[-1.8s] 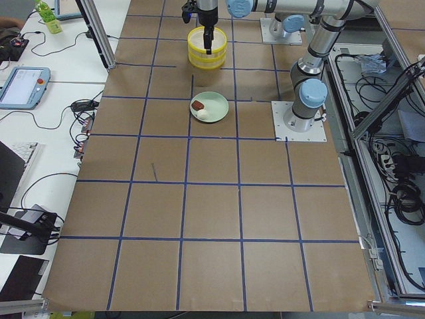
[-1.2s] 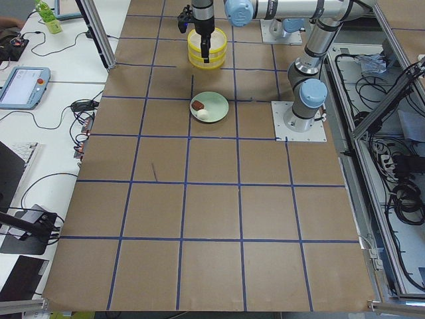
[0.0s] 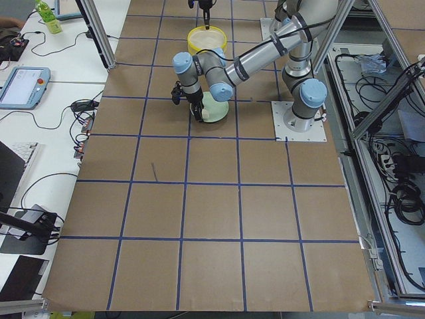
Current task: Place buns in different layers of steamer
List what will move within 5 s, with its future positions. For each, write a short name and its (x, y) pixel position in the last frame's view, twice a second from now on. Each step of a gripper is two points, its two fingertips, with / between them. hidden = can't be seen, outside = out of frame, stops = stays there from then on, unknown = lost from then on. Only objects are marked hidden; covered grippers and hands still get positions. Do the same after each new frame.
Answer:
white bun: (203, 114) (203, 114) (203, 114) (203, 114) (198, 98) (194, 82) (198, 48) (198, 48) (198, 50) (198, 51) hidden
yellow steamer layer: (207, 43) (205, 35) (202, 27) (200, 11) (200, 7) (201, 3) (201, 1) (201, 2) (201, 2) (202, 10) (205, 25)
robot's left gripper: (202, 122)/(202, 108) (199, 121)/(198, 107) (200, 120)/(199, 106) (202, 118)/(201, 108) (201, 113)/(200, 111) (194, 82)/(194, 81) (197, 45)/(197, 44) (200, 44)/(198, 41) (204, 47)/(199, 35) (190, 66)/(191, 53) (188, 94)/(188, 81)
robot's right gripper: (208, 30)/(209, 28) (208, 28)/(208, 27) (204, 15)/(205, 14) (203, 0)/outside outside outside outside outside outside (201, 1)/outside (201, 14)/(201, 13)

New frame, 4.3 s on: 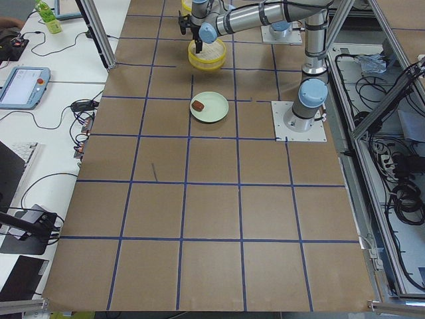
brown bun: (197, 106) (197, 106) (197, 106) (197, 105) (197, 105) (197, 105) (196, 95) (194, 83) (193, 73) (193, 62) (193, 52)
yellow steamer layer: (201, 3) (203, 18) (206, 33) (207, 37) (207, 39) (207, 41) stops
robot's left gripper: (197, 54)/(195, 41) (185, 83)/(186, 69) (194, 101)/(194, 88) (198, 105)/(198, 92) (199, 108)/(199, 95) (200, 109)/(200, 98) (195, 103)/(195, 101) (195, 85)/(195, 84) (194, 66)/(193, 64) (193, 62)/(193, 61) (195, 53)/(195, 52)
robot's right gripper: outside (200, 7)/(200, 6) (203, 22)/(203, 21) (205, 28)/(205, 27) (204, 29)/(204, 28) (204, 29)/(204, 28) (204, 30)/(204, 29) (205, 30)/(204, 29) (205, 31)/(205, 29) (203, 29)/(201, 20) (199, 7)/outside

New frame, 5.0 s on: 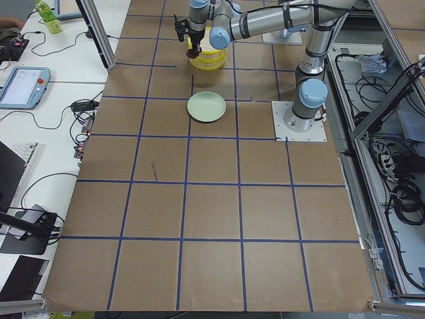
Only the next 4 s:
brown bun: (193, 53) (196, 39) (197, 40) stops
robot's left gripper: (195, 55)/(194, 53) (198, 39)/(198, 38) (199, 38)/(198, 35) (202, 39)/(196, 25) (197, 52)/(196, 37) (198, 56)/(195, 40) (205, 54)/(202, 40) (208, 55)/(204, 41) (209, 57)/(207, 43)
robot's right gripper: (199, 10)/outside outside outside stops

